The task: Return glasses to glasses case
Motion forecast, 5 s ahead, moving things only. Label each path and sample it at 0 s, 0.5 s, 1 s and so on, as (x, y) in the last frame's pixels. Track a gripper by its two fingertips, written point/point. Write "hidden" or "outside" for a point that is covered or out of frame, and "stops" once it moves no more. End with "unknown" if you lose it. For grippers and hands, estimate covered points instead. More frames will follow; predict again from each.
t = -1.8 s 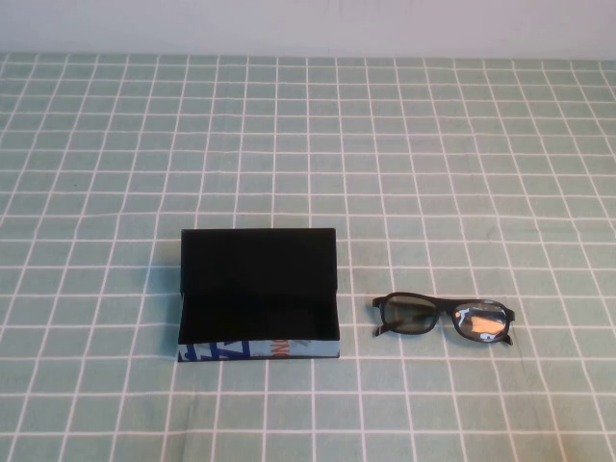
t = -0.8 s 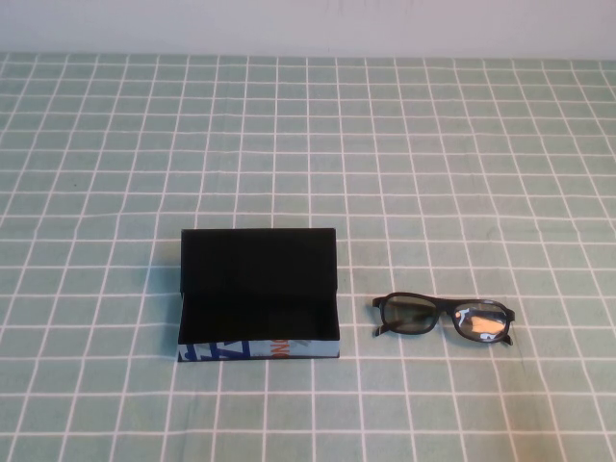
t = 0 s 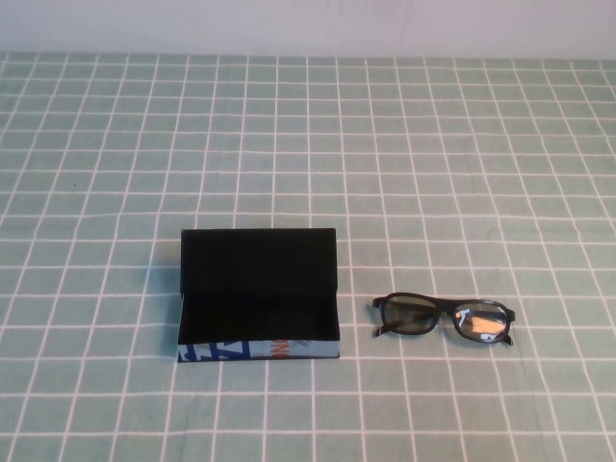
black-framed glasses: (444, 318) (444, 318) (444, 318) (443, 319) (443, 321) (443, 323) (384, 223) (328, 267) (272, 310) (260, 319) (259, 319)
robot's left gripper: outside outside outside outside outside outside outside outside outside (65, 321)/(65, 321) (91, 310)/(91, 310)
robot's right gripper: outside outside outside (483, 227)/(484, 225) (440, 315)/(450, 292) (437, 315)/(438, 313) (379, 218)/(379, 217) (247, 279)/(247, 277) (263, 297)/(264, 289) (259, 257)/(259, 256) (254, 290)/(254, 290)

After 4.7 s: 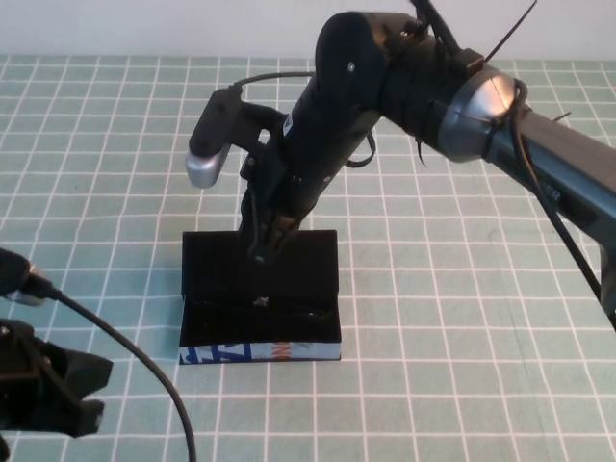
black-framed glasses: (259, 319) (259, 319) (259, 320) (259, 322) (253, 319) (248, 318) (246, 319) (246, 319) (247, 319) (249, 321) (251, 323)
robot's left gripper: (100, 369)/(101, 369) (88, 294)/(88, 294) (87, 295)/(87, 295) (87, 296)/(87, 296) (89, 302)/(90, 302) (89, 303)/(89, 303) (89, 303)/(89, 303) (89, 303)/(89, 303) (88, 298)/(88, 298) (95, 317)/(95, 317) (199, 365)/(199, 365)
robot's right gripper: (247, 241)/(247, 241) (258, 306)/(259, 305) (257, 314)/(260, 297) (259, 321)/(259, 317) (252, 309)/(252, 308) (250, 310)/(250, 308) (252, 314)/(252, 301) (223, 299)/(224, 289) (169, 305)/(172, 296) (169, 261)/(172, 252) (254, 167)/(254, 167)

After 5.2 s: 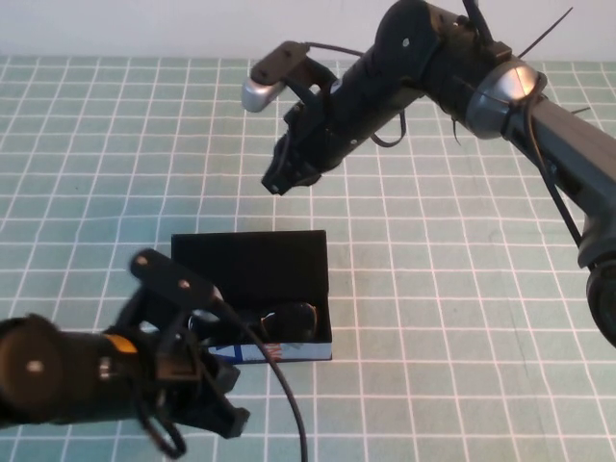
black and blue glasses case: (249, 295) (250, 294) (251, 292) (249, 298) (248, 312) stops
robot's left gripper: (229, 376)/(229, 376) (221, 357)/(221, 357) (219, 355)/(219, 355) (218, 353)/(218, 353) (220, 353)/(220, 353) (215, 376)/(215, 376) outside outside outside outside outside
robot's right gripper: (272, 183)/(272, 183) (293, 216)/(293, 216) (274, 217)/(274, 217) (253, 227)/(253, 227) (241, 283)/(241, 283) (244, 294)/(244, 294) (330, 156)/(330, 156) outside outside outside outside

